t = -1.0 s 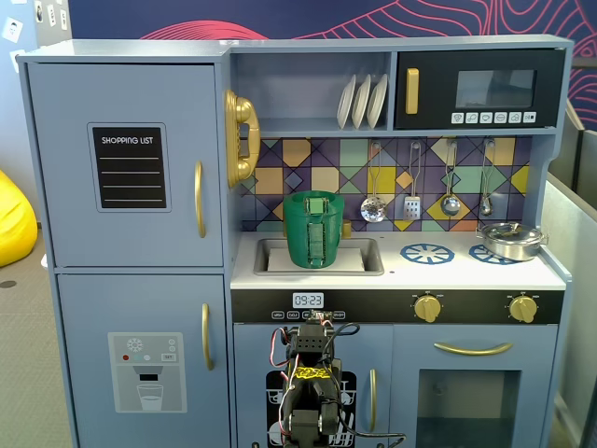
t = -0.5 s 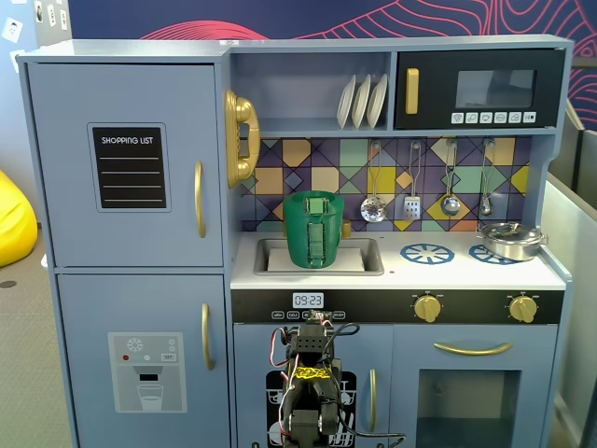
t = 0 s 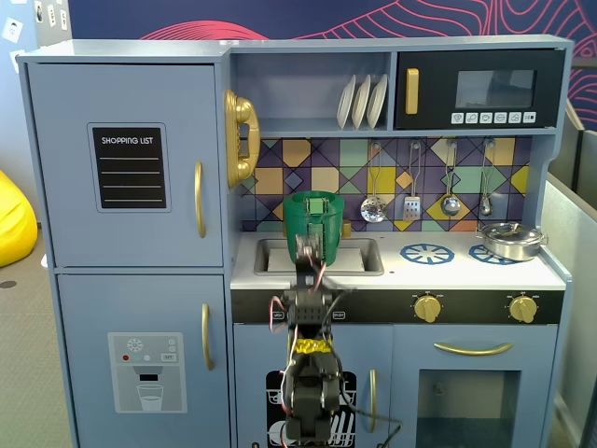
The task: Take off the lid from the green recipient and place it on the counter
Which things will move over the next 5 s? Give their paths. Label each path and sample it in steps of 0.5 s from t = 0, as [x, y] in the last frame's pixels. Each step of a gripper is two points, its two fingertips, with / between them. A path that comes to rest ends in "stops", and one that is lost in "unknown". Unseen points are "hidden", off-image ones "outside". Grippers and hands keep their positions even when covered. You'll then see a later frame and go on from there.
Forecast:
green plastic lid: [313, 203] [313, 203] [313, 203] [313, 203] [312, 201] [310, 196] [307, 192] [334, 197] [398, 214] [425, 232] [425, 250]
black robot gripper: [307, 277]/[316, 277] [297, 220]/[317, 220] [289, 208]/[322, 208] [299, 204]/[326, 204] [303, 202]/[325, 202] [301, 197]/[321, 197] [299, 193]/[317, 193] [323, 198]/[340, 199] [381, 215]/[397, 217] [405, 231]/[421, 235] [407, 247]/[422, 251]

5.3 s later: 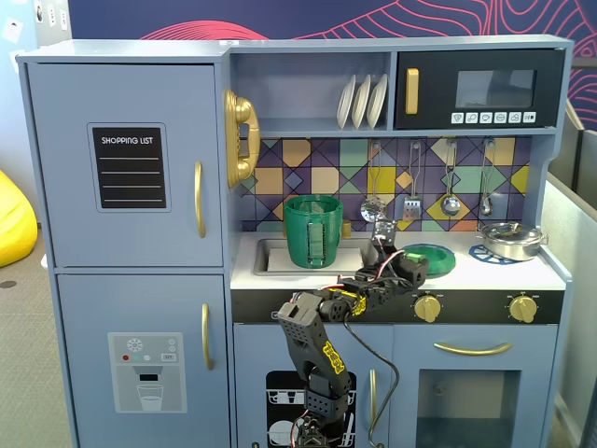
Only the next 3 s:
black robot gripper: [408, 257]/[424, 261] [401, 255]/[425, 262] [370, 250]/[394, 255] [327, 270]/[345, 271] [308, 309]/[318, 309] [309, 331]/[318, 331] [311, 335]/[319, 335]

